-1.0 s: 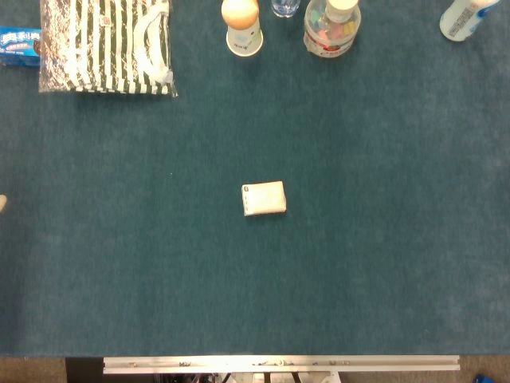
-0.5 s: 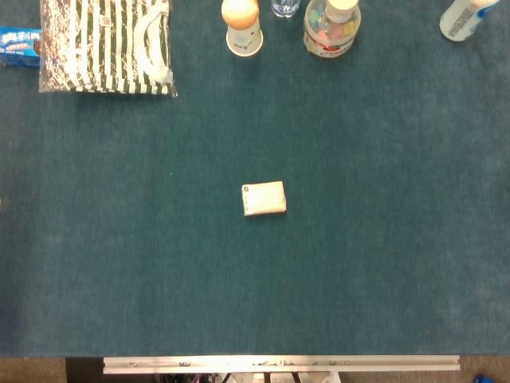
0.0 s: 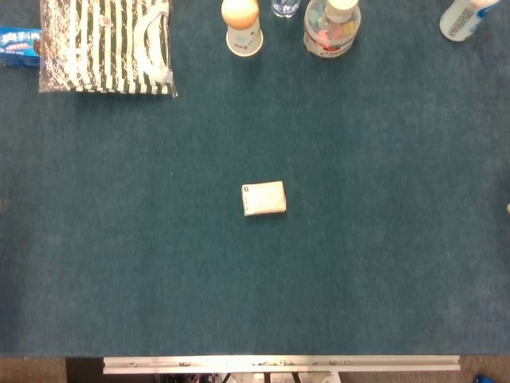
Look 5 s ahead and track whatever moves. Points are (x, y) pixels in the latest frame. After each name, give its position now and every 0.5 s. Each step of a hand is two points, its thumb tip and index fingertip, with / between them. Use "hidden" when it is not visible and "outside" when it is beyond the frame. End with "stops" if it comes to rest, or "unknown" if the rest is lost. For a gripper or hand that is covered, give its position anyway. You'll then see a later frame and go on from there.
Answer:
right robot hand: outside (476, 203)/(473, 160) (413, 200)/(402, 151) (364, 202)/(349, 147) (332, 207)/(319, 152) (308, 217)/(294, 164) (287, 224)/(273, 172) (276, 216)/(267, 167) (273, 217)/(267, 173) (274, 215)/(274, 185) (276, 213)/(280, 188)

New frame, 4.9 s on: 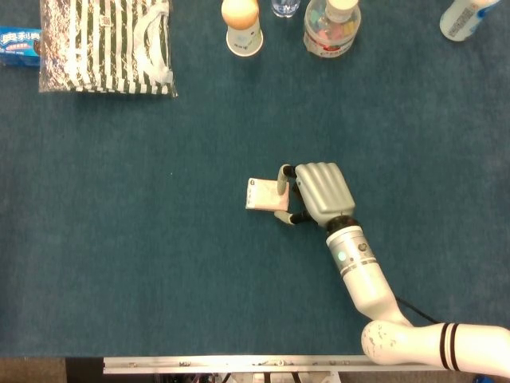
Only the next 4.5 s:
right robot hand: (276, 213)/(281, 192) (277, 213)/(273, 170) (278, 212)/(284, 191) (277, 210)/(276, 176) (282, 207)/(282, 164) (283, 207)/(288, 183) (280, 209)/(280, 175) (315, 210)/(300, 160) (408, 204)/(380, 153) outside

